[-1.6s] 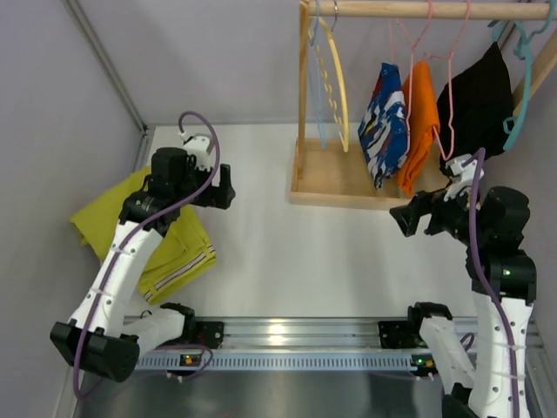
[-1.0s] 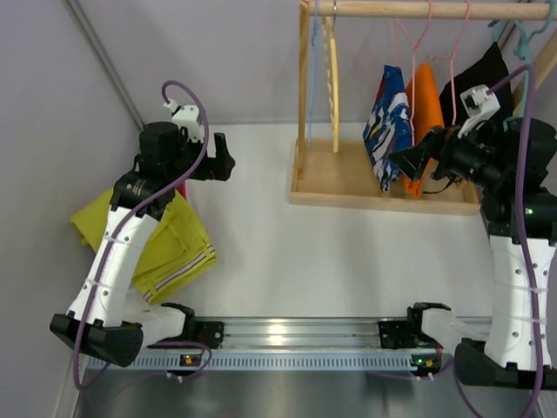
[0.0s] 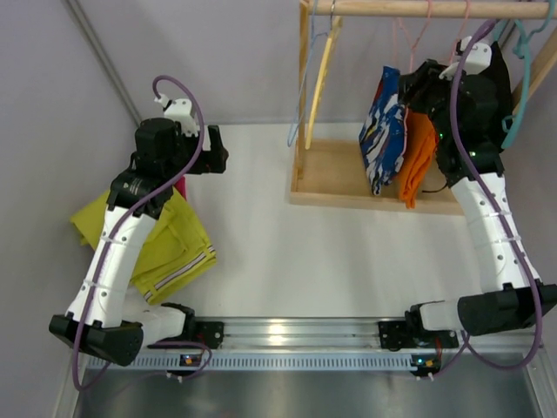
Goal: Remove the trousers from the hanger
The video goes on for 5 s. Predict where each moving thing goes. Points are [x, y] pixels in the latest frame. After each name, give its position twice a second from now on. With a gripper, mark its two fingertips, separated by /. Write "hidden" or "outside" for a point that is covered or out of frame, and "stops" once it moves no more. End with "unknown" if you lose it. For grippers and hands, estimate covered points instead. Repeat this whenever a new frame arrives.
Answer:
blue patterned trousers: [383, 132] [382, 127] [382, 125] [383, 121] [384, 126] [384, 155] [380, 179] [386, 192] [384, 191] [387, 185] [387, 182]
orange trousers: [418, 139] [416, 132] [415, 128] [415, 129] [416, 129] [418, 127] [416, 126] stops
pink wire hanger: [405, 79] [405, 77] [405, 75] [406, 70] [408, 73] [407, 96] [406, 120] [410, 130] stops
robot's left gripper: [192, 151]/[226, 154] [194, 150]/[227, 153] [195, 151]/[229, 154] [198, 150]/[231, 154] [198, 146]/[231, 149] [200, 151]/[232, 160] [229, 183]/[254, 207] [310, 213]/[326, 246] [349, 216]/[367, 241] [351, 219]/[369, 240] [351, 209]/[369, 227]
robot's right gripper: [401, 77]/[417, 80] [393, 73]/[408, 75] [400, 69]/[400, 69] [397, 65]/[397, 65] [403, 52]/[403, 52] [396, 86]/[396, 86] [396, 105]/[396, 105] [397, 117]/[397, 117] [400, 119]/[400, 119] [402, 115]/[402, 115] [403, 113]/[403, 113]

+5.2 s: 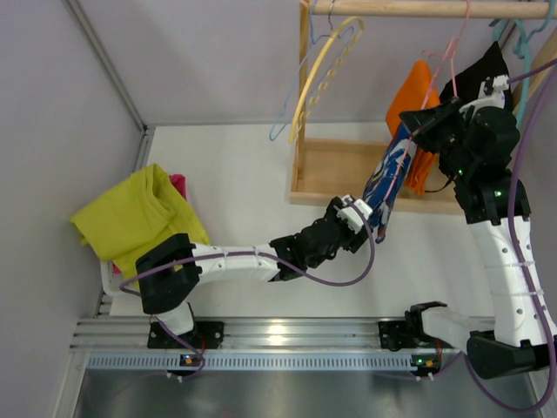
blue patterned trousers: [386, 183] [384, 185] [381, 187] [382, 184] [372, 183] [361, 176] [358, 163] [356, 144] [326, 173] [258, 178] [194, 169]
pink wire hanger: [413, 130] [410, 132] [408, 133] [405, 139] [396, 149] [386, 152] [381, 162] [374, 180] [380, 160] [386, 152] [385, 153]
robot's left gripper: [349, 209]/[367, 226] [341, 207]/[359, 225] [349, 182]/[371, 200] [363, 183]/[364, 184] [356, 164]/[358, 165] [350, 139]/[352, 140] [356, 121]/[357, 122] [349, 84]/[351, 85] [318, 120]/[319, 121] [250, 144]/[252, 144] [164, 131]/[165, 130]
robot's right gripper: [402, 113]/[402, 113] [401, 114]/[401, 114] [398, 114]/[398, 114] [399, 115]/[399, 115] [386, 133]/[386, 133] [376, 153]/[376, 153] [372, 166]/[372, 166] [372, 189]/[372, 189] [374, 170]/[374, 170] [383, 161]/[383, 161] [380, 162]/[380, 162]

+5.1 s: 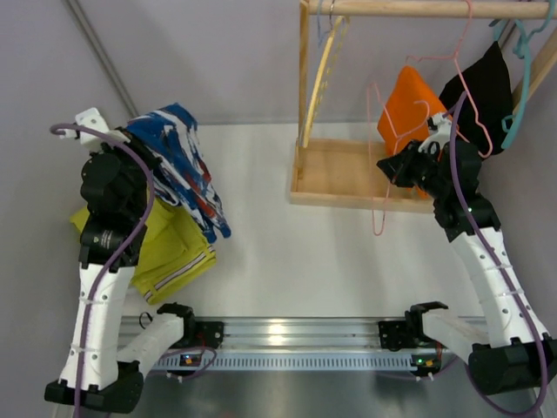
blue patterned trousers: [178, 165] [99, 201] [107, 233] [134, 239] [143, 228] [144, 222] stops
pink wire hanger: [384, 154] [381, 149] [378, 151] [380, 147] [384, 144] [386, 140] [393, 116] [396, 93] [391, 77] [383, 70] [374, 66]
robot's left gripper: [139, 132]/[141, 131] [53, 178]/[55, 177] [40, 219]/[42, 217] [108, 190]/[109, 189] [127, 191]/[147, 182] [108, 169]/[145, 158] [130, 150]/[167, 149] [135, 146]/[171, 146] [135, 146]/[171, 145] [134, 147]/[170, 146] [137, 151]/[172, 149]
robot's right gripper: [380, 162]/[380, 162] [376, 157]/[376, 157] [371, 158]/[371, 158] [375, 153]/[375, 153] [378, 150]/[378, 150] [381, 144]/[381, 144] [383, 130]/[383, 130] [388, 101]/[388, 101] [386, 79]/[386, 79] [375, 71]/[375, 71] [370, 63]/[370, 63]

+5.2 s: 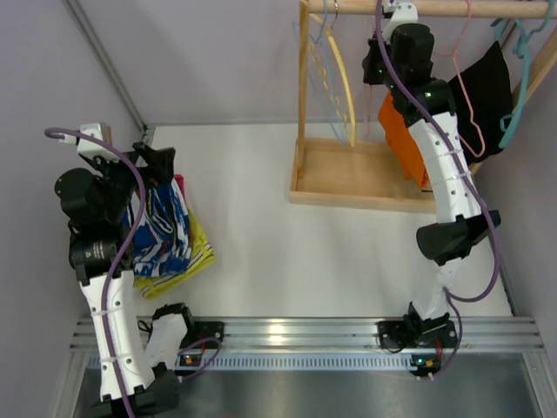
pink wire hanger: [371, 65] [353, 66] [340, 68] [337, 70] [336, 71] [335, 70] [334, 70] [341, 71] stops
robot's left gripper: [137, 151]/[172, 148] [136, 151]/[171, 149] [136, 152]/[171, 149] [136, 152]/[172, 149] [139, 152]/[173, 149] [159, 145]/[191, 149] [198, 145]/[228, 156] [205, 147]/[234, 157] [203, 146]/[233, 156] [204, 145]/[233, 155] [205, 141]/[235, 152]
robot's right gripper: [365, 62]/[365, 62] [343, 63]/[343, 63] [327, 67]/[337, 66] [322, 73]/[342, 70] [330, 73]/[355, 69] [363, 105]/[397, 95] [440, 87]/[476, 87] [448, 70]/[474, 73] [428, 59]/[450, 60] [430, 59]/[440, 60] [429, 56]/[439, 58]

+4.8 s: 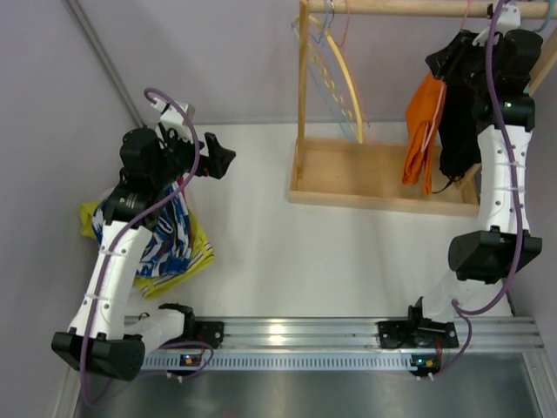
orange trousers: [424, 127] [407, 121] [416, 113] [404, 131] [409, 164] [406, 189] [410, 198] [407, 199] [402, 199] [388, 203] [385, 208]
pink wire hanger: [441, 86] [440, 79] [444, 79] [441, 96] [443, 128] [441, 149] [441, 157] [440, 158] [437, 162] [424, 178] [412, 193]
robot's left gripper: [204, 143]/[234, 153] [206, 141]/[236, 151] [206, 137]/[236, 149] [214, 151]/[243, 174] [279, 189]/[293, 222] [352, 207]/[368, 244] [389, 203]/[411, 235] [395, 203]/[409, 219] [395, 198]/[396, 200] [395, 179]/[397, 182] [397, 153]/[400, 156]
robot's right gripper: [429, 57]/[439, 59] [427, 48]/[436, 51] [429, 38]/[437, 40] [423, 62]/[431, 63] [425, 95]/[433, 98] [427, 116]/[434, 121] [429, 121]/[436, 126] [427, 124]/[434, 129] [421, 127]/[428, 132] [406, 148]/[413, 151] [400, 171]/[408, 173]

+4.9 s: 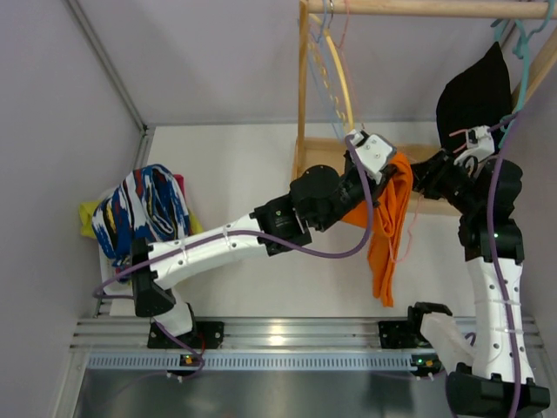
orange trousers: [384, 215] [390, 160] [380, 183] [318, 180] [257, 159] [188, 170] [111, 212] [83, 264] [111, 256] [137, 246] [147, 239]
pink wire hanger: [346, 71] [346, 71] [345, 71] [336, 69] [342, 62] [334, 69] [345, 71] [342, 71] [343, 71] [344, 71] [332, 69]
pink wire hanger: [413, 192] [406, 205] [403, 207] [405, 208] [406, 203] [406, 197] [406, 193] [404, 190] [404, 186] [405, 181] [412, 171]
robot's left gripper: [395, 160]/[398, 163] [399, 99]/[403, 102] [386, 119]/[390, 122] [313, 138]/[317, 140] [223, 109]/[226, 110] [133, 117]/[137, 116] [42, 173]/[46, 170] outside/[1, 229] [25, 215]/[30, 212] [101, 176]/[104, 175] [128, 183]/[144, 176]
robot's right gripper: [401, 167]/[409, 170] [395, 195]/[404, 197] [397, 196]/[405, 198] [399, 192]/[407, 193] [400, 187]/[409, 189] [402, 179]/[411, 181] [399, 176]/[407, 177] [395, 175]/[404, 176] [395, 170]/[403, 172] [398, 163]/[406, 165] [402, 145]/[411, 146]

